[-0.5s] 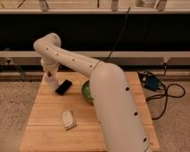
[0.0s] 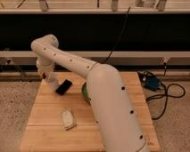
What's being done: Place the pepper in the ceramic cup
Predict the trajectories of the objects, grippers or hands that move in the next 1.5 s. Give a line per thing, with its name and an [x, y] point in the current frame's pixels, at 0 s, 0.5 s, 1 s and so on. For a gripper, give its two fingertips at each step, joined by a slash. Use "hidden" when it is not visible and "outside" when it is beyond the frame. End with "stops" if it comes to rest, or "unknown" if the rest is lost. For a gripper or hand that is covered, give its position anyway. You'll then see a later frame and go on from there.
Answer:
small red pepper: [44, 76] [43, 78] [44, 79] [45, 81]
robot's right gripper: [46, 80]/[45, 80] [50, 85]/[39, 81] [54, 86]/[34, 80] [54, 86]/[34, 79]

